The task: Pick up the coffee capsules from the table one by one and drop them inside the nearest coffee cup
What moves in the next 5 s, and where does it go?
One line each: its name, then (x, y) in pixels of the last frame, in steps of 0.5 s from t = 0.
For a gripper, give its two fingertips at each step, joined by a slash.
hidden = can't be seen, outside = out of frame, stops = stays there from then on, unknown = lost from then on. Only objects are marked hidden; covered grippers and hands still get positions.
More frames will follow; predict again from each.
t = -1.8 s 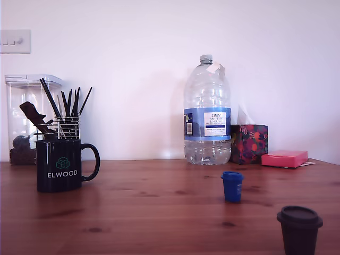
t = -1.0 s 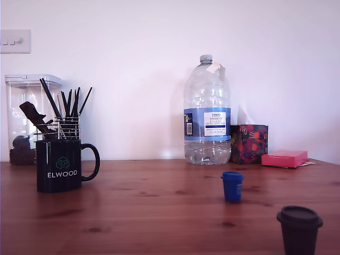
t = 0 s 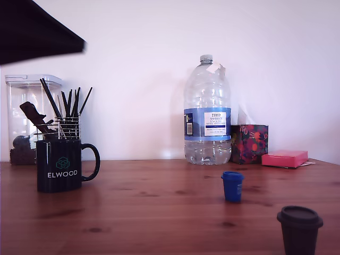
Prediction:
black coffee capsule: (300, 233) (300, 233) (300, 233) (300, 233) (300, 233) (300, 233) (300, 233) (300, 233) (300, 233) (293, 219) (254, 163)
black robot gripper: (84, 46)/(81, 47) (125, 95)/(122, 95) (166, 143)/(163, 143) (228, 170)/(204, 164) (290, 197)/(245, 185) (339, 221)/(279, 204) (339, 230)/(283, 213) (339, 240)/(287, 222) (337, 237)/(298, 226) (327, 219)/(298, 214) (284, 157)/(259, 157)

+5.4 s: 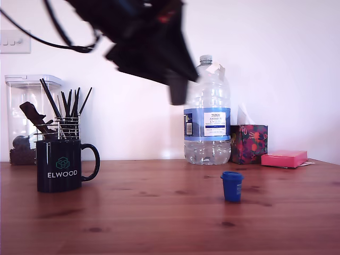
black coffee capsule: (177, 87) (69, 77) (46, 75) (32, 73) (55, 105) (58, 125) (57, 129) (56, 131) hidden hidden hidden
black robot gripper: (196, 78)/(175, 83) (85, 71)/(66, 74) (62, 68)/(44, 71) (48, 66)/(31, 69) (69, 100)/(52, 102) (71, 120)/(55, 122) (70, 124)/(51, 128) (71, 125)/(48, 131) (76, 123)/(52, 131) (87, 90)/(72, 95) (97, 58)/(91, 59)

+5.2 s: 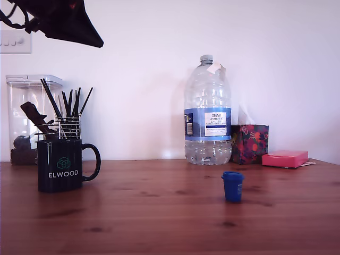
black robot gripper: (101, 45)/(99, 45) (119, 70)/(116, 71) (147, 113)/(145, 113) (175, 156)/(173, 155) (192, 166)/(179, 165) (210, 168)/(175, 166) (227, 173)/(184, 169) (244, 178)/(203, 174) (259, 180)/(219, 178) (260, 192)/(222, 190) (254, 195)/(226, 193)

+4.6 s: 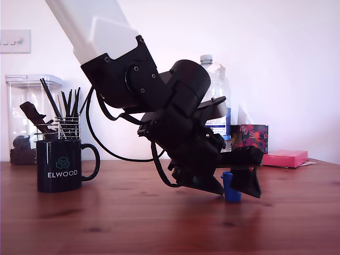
blue coffee capsule: (232, 186) (233, 186) (234, 186) (234, 176) (228, 125) (196, 109) (125, 95) (63, 84) (41, 92) (42, 94) (54, 98)
black robot gripper: (259, 195)/(222, 192) (253, 195)/(226, 193) (249, 196)/(230, 194) (245, 186)/(232, 185) (239, 135)/(226, 136) (206, 118)/(193, 120) (134, 104)/(121, 105) (72, 92)/(59, 94) (50, 100)/(37, 101) (51, 102)/(38, 103) (63, 107)/(50, 108)

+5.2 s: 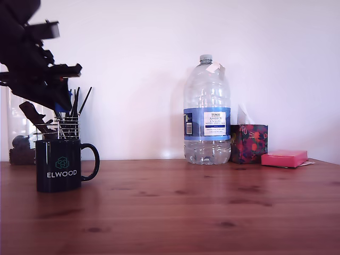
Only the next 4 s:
blue coffee capsule: (62, 100) (57, 111) (53, 121) hidden hidden hidden hidden hidden hidden
black robot gripper: (70, 109)/(57, 110) (65, 120)/(51, 121) (59, 130)/(45, 131) (64, 130)/(40, 131) (68, 129)/(38, 130) (56, 88)/(45, 89) (33, 67)/(30, 68) outside outside

